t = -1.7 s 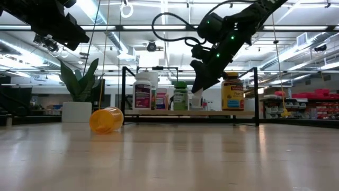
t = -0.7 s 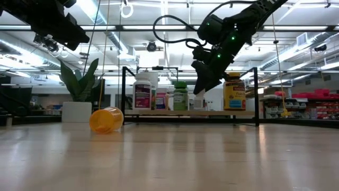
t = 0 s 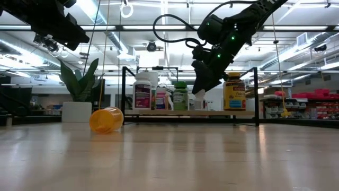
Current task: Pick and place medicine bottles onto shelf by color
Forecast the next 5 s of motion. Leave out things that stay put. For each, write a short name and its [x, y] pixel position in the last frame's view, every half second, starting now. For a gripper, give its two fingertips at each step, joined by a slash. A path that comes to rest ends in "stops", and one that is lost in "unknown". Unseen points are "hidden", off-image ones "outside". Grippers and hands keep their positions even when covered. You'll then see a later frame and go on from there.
orange pill bottle: [106, 120] [106, 120] [106, 120] [106, 120] [106, 120] [106, 120] [106, 120] [120, 121] [150, 123] [164, 124] [161, 124]
robot's left gripper: [89, 39]/[87, 37] [89, 39]/[87, 37] [88, 39]/[87, 38] [89, 38]/[87, 37] [91, 31]/[90, 28] [52, 33]/[51, 31] [69, 102]/[69, 102] [111, 120]/[111, 120] [135, 108]/[135, 108] [128, 84]/[128, 83] [122, 74]/[122, 74]
robot's right gripper: [193, 93]/[200, 94] [182, 77]/[189, 77] [168, 48]/[172, 52] [158, 23]/[157, 31] [167, 41]/[165, 48] [172, 34]/[166, 43] [153, 81]/[151, 83] [164, 100]/[161, 96] [173, 98]/[164, 95] [181, 77]/[169, 78] [185, 106]/[168, 103]

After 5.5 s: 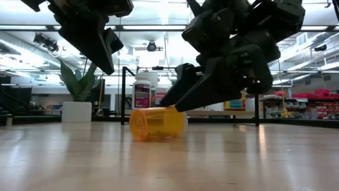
orange pill bottle: [158, 124] [151, 123] [150, 123] [149, 123] [154, 110] [164, 107] [184, 100] [205, 82] [211, 83] [206, 71] [206, 84]
robot's left gripper: [112, 72]/[111, 71] [113, 73]/[112, 73] [110, 76]/[109, 76] [107, 78]/[107, 77] [105, 77]/[104, 77] [102, 78]/[101, 77] [98, 84]/[98, 84] [93, 89]/[93, 89] [105, 57]/[105, 57] [113, 53]/[113, 53] [111, 43]/[111, 43]
robot's right gripper: [177, 107]/[162, 105] [167, 97]/[151, 100] [169, 114]/[152, 118] [168, 123]/[157, 123] [169, 120]/[160, 120] [180, 113]/[173, 112] [198, 94]/[191, 94] [212, 76]/[211, 77] [218, 78]/[218, 79] [210, 66]/[211, 66] [209, 79]/[210, 79]

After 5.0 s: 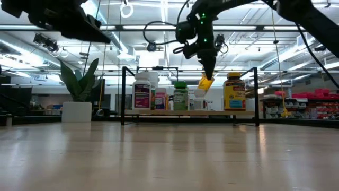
orange pill bottle: [206, 84] [205, 92] [206, 97] [210, 100] [210, 100] [210, 100] [207, 100] [202, 101] [200, 101] stops
robot's left gripper: [111, 43]/[111, 43] [101, 26]/[101, 26] [99, 34]/[99, 34] [99, 34]/[99, 34] [99, 34]/[99, 34] [99, 34]/[99, 34] [99, 34]/[99, 34] [99, 34]/[99, 34] [99, 35]/[99, 35] [98, 29]/[98, 29] [93, 34]/[93, 34]
robot's right gripper: [209, 79]/[210, 79] [208, 90]/[208, 90] [209, 92]/[210, 92] [212, 96]/[213, 95] [213, 95]/[214, 94] [213, 95]/[213, 95] [212, 96]/[213, 95] [211, 96]/[212, 95] [204, 97]/[204, 95] [204, 82]/[205, 81] [191, 53]/[194, 55]

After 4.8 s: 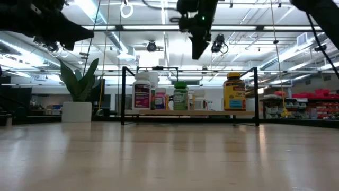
robot's left gripper: [94, 33]/[94, 33] [89, 37]/[89, 37] [88, 40]/[88, 40] [88, 41]/[88, 41] stops
robot's right gripper: [194, 60]/[197, 61] [199, 53]/[201, 55] [217, 38]/[218, 44] [241, 40]/[239, 50] [250, 47]/[245, 58] [249, 42]/[245, 54] stops

